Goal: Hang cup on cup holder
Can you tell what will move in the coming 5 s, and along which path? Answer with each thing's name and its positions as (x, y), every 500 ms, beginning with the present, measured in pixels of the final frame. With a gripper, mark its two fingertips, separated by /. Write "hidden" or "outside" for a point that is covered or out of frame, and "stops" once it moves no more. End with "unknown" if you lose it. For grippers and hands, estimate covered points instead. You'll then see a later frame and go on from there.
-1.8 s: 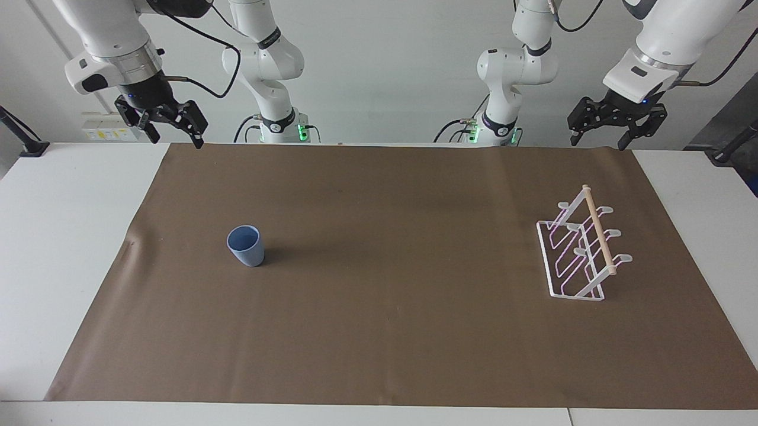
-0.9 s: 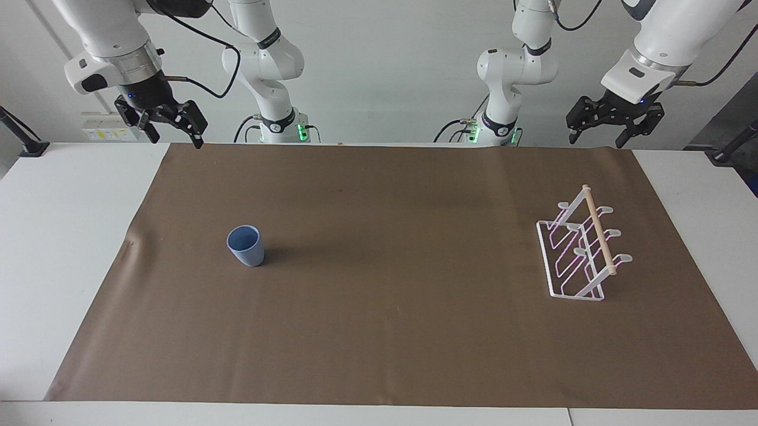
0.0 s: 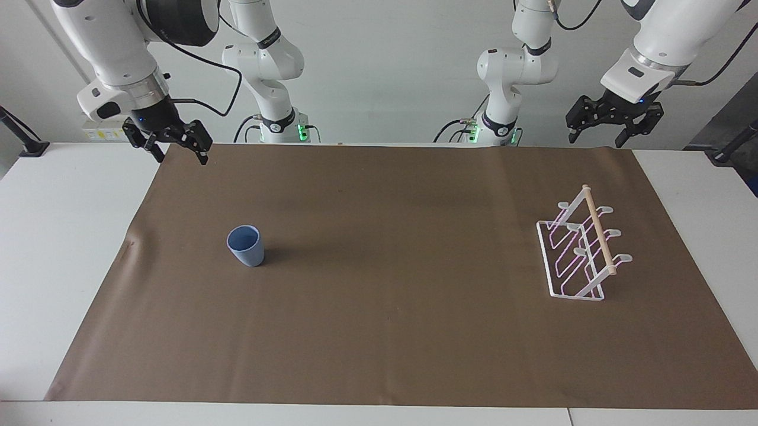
blue cup: (245, 245) (245, 245) (245, 245) (245, 245) (245, 245) (245, 245) (247, 247) (248, 249) (257, 237) (278, 225) (311, 198)
robot's left gripper: (574, 140)/(618, 143) (574, 140)/(618, 143) (574, 140)/(618, 143) (574, 140)/(618, 143) (574, 140)/(618, 143) (574, 140)/(618, 143) (574, 140)/(618, 143) (574, 140)/(618, 143) (574, 139)/(617, 143) (560, 136)/(602, 139) (533, 131)/(567, 134)
robot's right gripper: (163, 160)/(203, 162) (177, 204)/(215, 205) (198, 239)/(234, 237) (208, 245)/(243, 243) (212, 247)/(245, 245) (218, 247)/(240, 245) (226, 247)/(233, 247) (232, 249)/(234, 249) (237, 236)/(239, 236) (266, 219)/(268, 218) (296, 201)/(297, 200)

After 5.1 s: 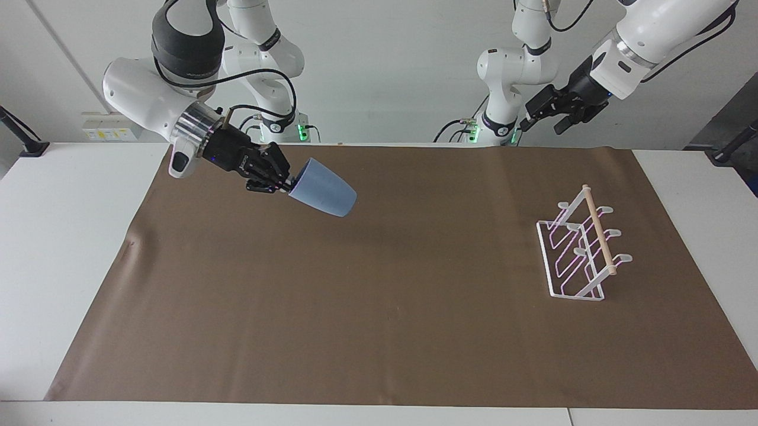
blue cup: (322, 188) (355, 168) (369, 160) (383, 157) (391, 155) stops
robot's left gripper: (524, 128)/(555, 130) (493, 130)/(512, 125) (482, 165)/(491, 142) (488, 179)/(484, 147) (468, 182)/(462, 146) (441, 183)/(435, 144) (438, 184)/(429, 144) (438, 187)/(426, 145) (410, 181)/(401, 141) (404, 180)/(396, 141) (400, 181)/(392, 143)
robot's right gripper: (304, 192)/(305, 191) (340, 175)/(340, 174) (360, 167)/(360, 166) (371, 166)/(371, 165) (379, 162)/(379, 161) stops

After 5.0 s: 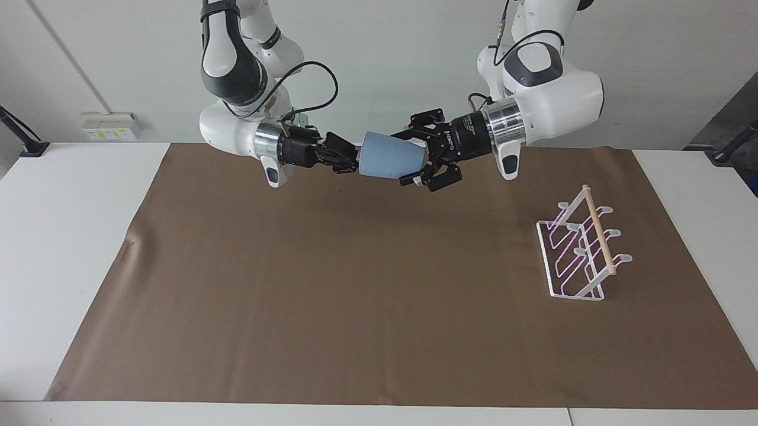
blue cup: (390, 156) (391, 155) (391, 154) (392, 157) (393, 157) (396, 165) (404, 177) (418, 190) (456, 204) (515, 217) (564, 228)
robot's left gripper: (400, 181)/(392, 143) (399, 180)/(391, 144) (398, 177)/(391, 144) (397, 172)/(391, 142) (398, 171)/(391, 141) (401, 177)/(395, 149) (411, 190)/(407, 166) (437, 206)/(437, 184) (488, 218)/(486, 196) (546, 230)/(540, 207) (582, 233)/(574, 210)
robot's right gripper: (378, 165)/(378, 164) (378, 164)/(378, 163) (377, 164)/(377, 163) (377, 168)/(375, 160) (371, 173)/(367, 153) (354, 182)/(352, 162) (305, 199)/(315, 180) (243, 217)/(272, 206) (219, 216)/(257, 212) (188, 173)/(229, 171) (154, 138)/(196, 139)

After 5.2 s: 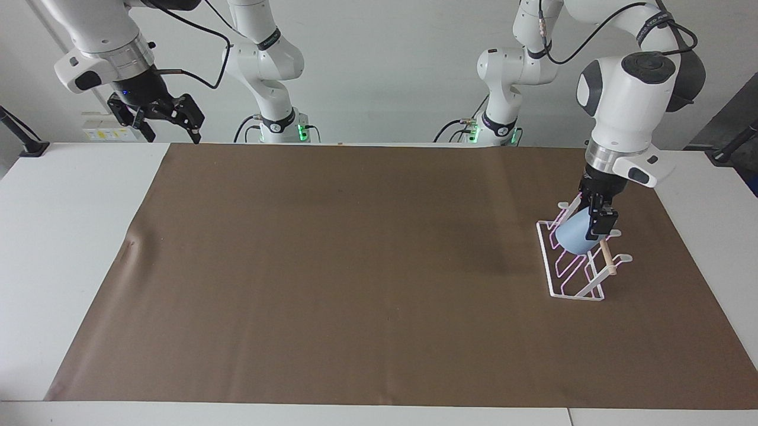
blue cup: (578, 233) (583, 244) (580, 251) (577, 253) (572, 256) (570, 255) stops
robot's left gripper: (592, 239)/(585, 215) (594, 252)/(588, 228) (592, 258)/(586, 235) (586, 262)/(580, 239) (580, 264)/(576, 241) (579, 262)/(575, 239) (581, 262)/(576, 234) (592, 249)/(586, 219) (587, 235)/(588, 206) (573, 216)/(591, 193) (556, 190)/(590, 179)

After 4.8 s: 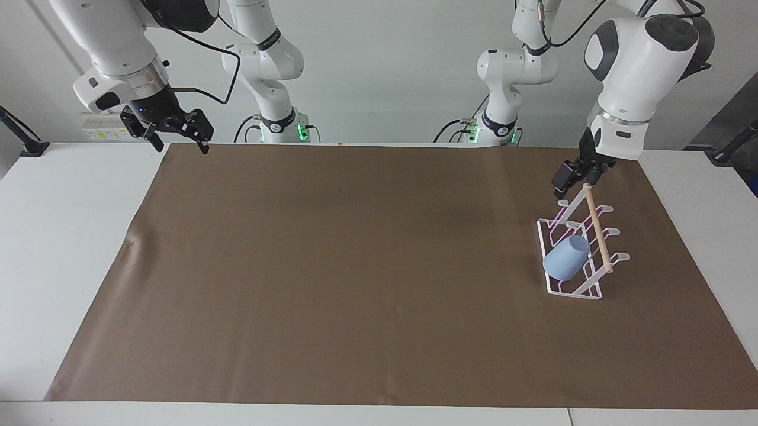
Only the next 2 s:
robot's left gripper: (562, 198)/(591, 184) (549, 175)/(587, 172) (562, 153)/(604, 156) (569, 155)/(612, 159) (572, 157)/(615, 159)

